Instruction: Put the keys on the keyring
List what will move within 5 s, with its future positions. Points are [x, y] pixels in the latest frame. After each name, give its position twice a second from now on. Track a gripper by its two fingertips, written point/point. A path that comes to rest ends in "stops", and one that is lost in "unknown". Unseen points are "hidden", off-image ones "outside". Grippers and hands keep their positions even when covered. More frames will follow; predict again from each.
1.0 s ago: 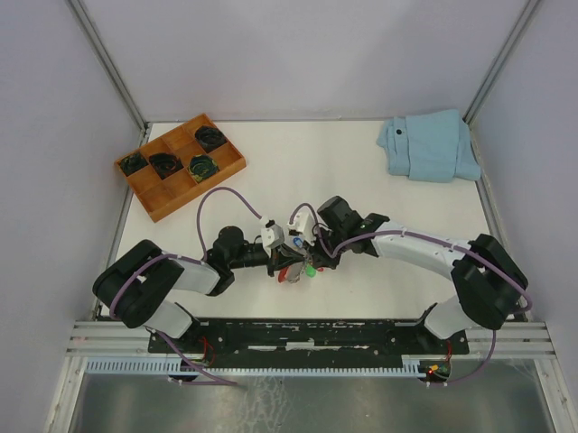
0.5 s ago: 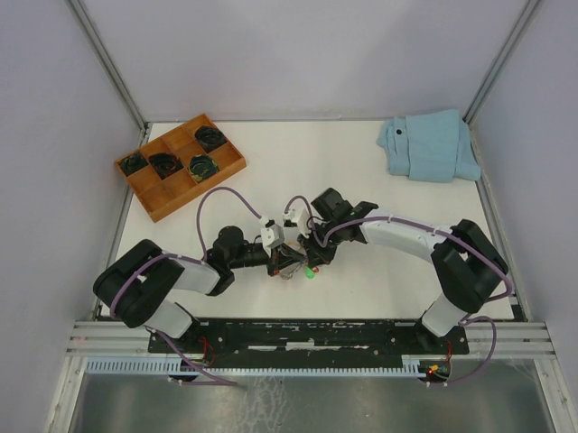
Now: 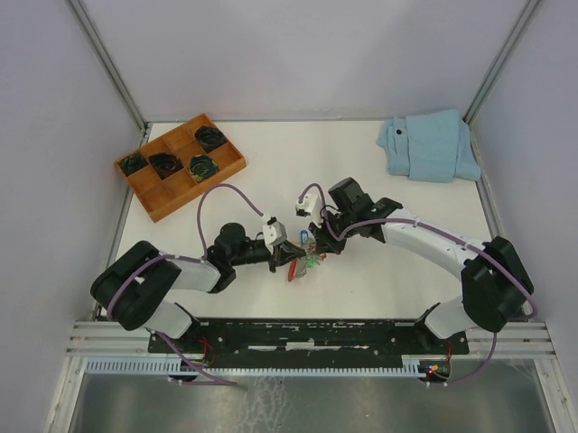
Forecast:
red-handled keyring with tagged keys: [304, 261] [307, 263] [308, 265] [307, 267] [307, 268] [306, 270] [310, 280] [309, 289] [309, 285] [309, 278] [306, 278]
robot's left gripper: [306, 253]/[306, 253] [304, 254]/[306, 259] [308, 250]/[310, 258] [312, 256]/[312, 256] [312, 256]/[312, 256] [311, 261]/[311, 261] [317, 271]/[317, 271] [318, 282]/[318, 282] [316, 281]/[316, 281] [312, 265]/[313, 268] [307, 259]/[310, 265]
robot's right gripper: [316, 250]/[316, 250] [317, 247]/[317, 247] [314, 252]/[314, 252] [314, 254]/[314, 254] [324, 255]/[324, 255] [324, 263]/[324, 263] [321, 270]/[321, 270] [319, 278]/[319, 278] [319, 274]/[319, 274] [317, 261]/[317, 261] [313, 262]/[313, 262]

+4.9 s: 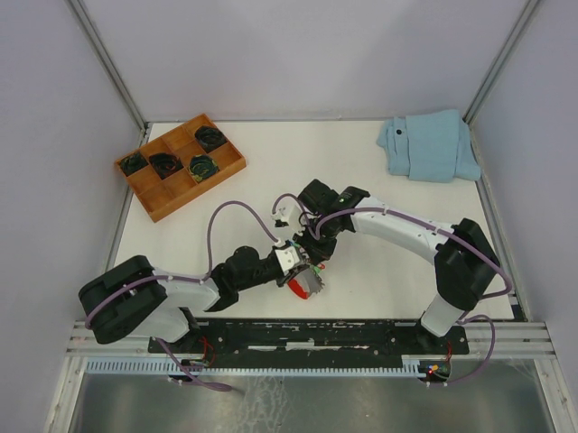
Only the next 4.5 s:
red-handled keyring with tagged keys: [306, 278] [306, 276] [306, 277] [305, 281] [302, 277] [312, 262] [319, 251] stops
robot's left gripper: [307, 258]/[310, 265] [309, 263]/[310, 268] [307, 265]/[307, 265] [310, 277]/[310, 277] [308, 270]/[308, 270] [298, 251]/[300, 257] [263, 222]/[281, 235] [225, 217]/[253, 219] [212, 217]/[240, 218] [213, 226]/[240, 227]
robot's right gripper: [313, 262]/[313, 262] [313, 260]/[313, 260] [314, 262]/[314, 262] [318, 274]/[318, 274] [320, 269]/[320, 269] [322, 251]/[322, 251] [339, 236]/[340, 235] [360, 231]/[387, 221] [386, 228]/[418, 227] [388, 235]/[419, 235]

